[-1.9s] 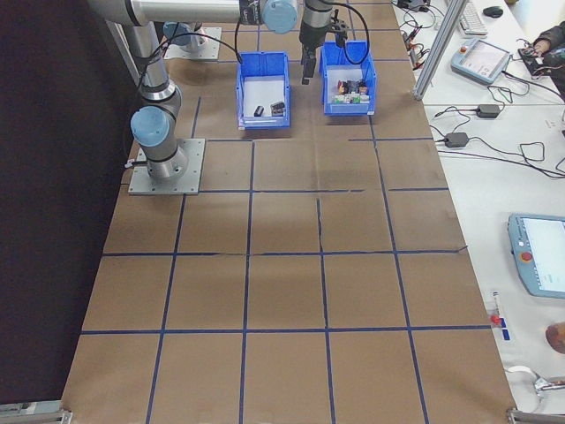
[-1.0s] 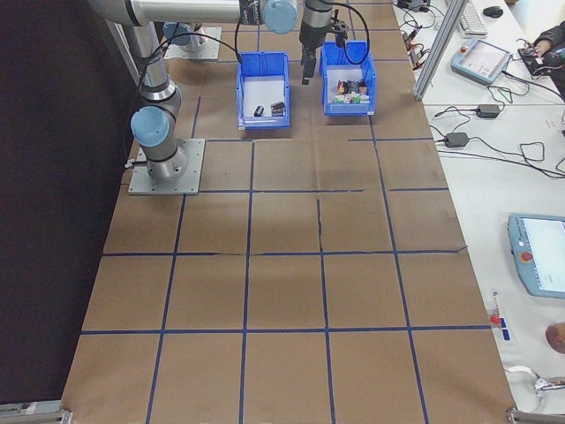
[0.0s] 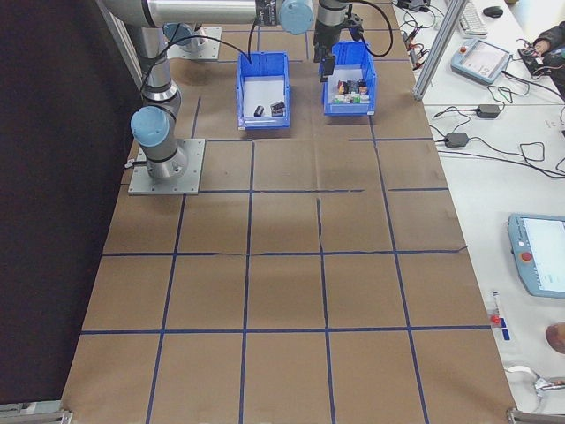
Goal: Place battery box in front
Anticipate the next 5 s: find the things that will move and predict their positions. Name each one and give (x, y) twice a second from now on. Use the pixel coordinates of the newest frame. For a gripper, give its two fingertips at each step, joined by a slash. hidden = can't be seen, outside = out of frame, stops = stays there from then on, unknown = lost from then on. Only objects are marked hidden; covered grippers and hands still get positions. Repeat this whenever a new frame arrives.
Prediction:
blue bin with dark batteries: (263, 90) (263, 90) (263, 90) (263, 90) (263, 90) (263, 90) (263, 90) (264, 90) (271, 81) (278, 73) (297, 70)
blue bin with colourful buttons: (348, 79) (348, 79) (348, 79) (348, 79) (348, 79) (349, 79) (350, 79) (352, 79) (364, 84) (376, 90) (372, 103)
right gripper: (321, 72)/(325, 81) (323, 60)/(336, 69) (324, 47)/(347, 56) (321, 48)/(346, 54) (318, 52)/(342, 55) (318, 57)/(339, 59) (322, 63)/(335, 64) (326, 69)/(333, 69) (336, 73)/(342, 73) (346, 76)/(351, 76) (341, 89)/(345, 89)
left gripper: outside outside outside outside (230, 60)/(253, 61) (230, 66)/(252, 67) (230, 76)/(251, 76) (230, 84)/(249, 85) (240, 74)/(253, 75) (250, 64)/(257, 64) (270, 60)/(275, 60)

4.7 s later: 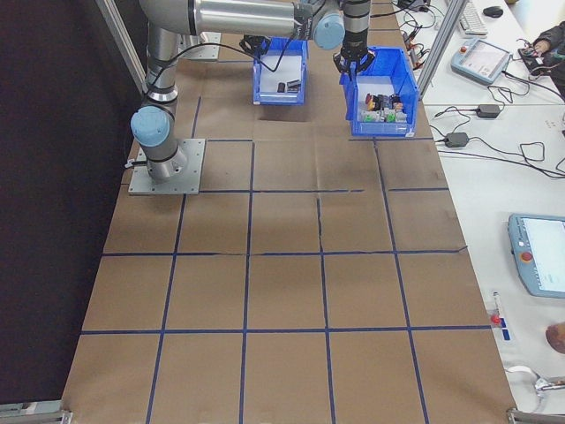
blue bin with dark batteries: (281, 70) (309, 71) (338, 72) (352, 76) (352, 82) stops
blue bin with colourful buttons: (381, 92) (365, 112) (348, 131) (336, 141) (327, 141) (309, 139) (292, 131) (284, 117) (277, 103) (277, 96) (277, 95)
right gripper: (350, 78)/(355, 78) (333, 97)/(338, 97) (317, 116)/(321, 116) (303, 126)/(307, 126) (293, 127)/(297, 127) (276, 126)/(281, 126) (261, 117)/(265, 117) (255, 104)/(259, 104) (248, 90)/(253, 90) (250, 84)/(254, 84) (248, 84)/(258, 83)
left gripper: (254, 60)/(259, 60) (282, 60)/(286, 60) (309, 61)/(314, 61) (320, 61)/(330, 60) (314, 60)/(334, 59) (303, 37)/(325, 38) (294, 14)/(315, 19) outside outside outside outside

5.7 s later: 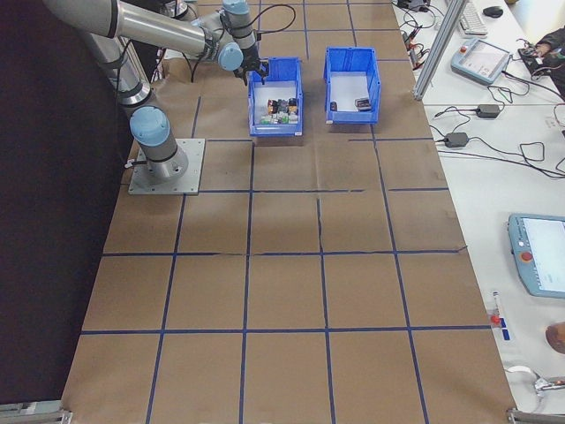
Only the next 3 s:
right gripper: (245, 85)/(264, 84) (246, 75)/(270, 74) (263, 76)/(281, 72) (282, 79)/(293, 72) (302, 81)/(304, 72) stops

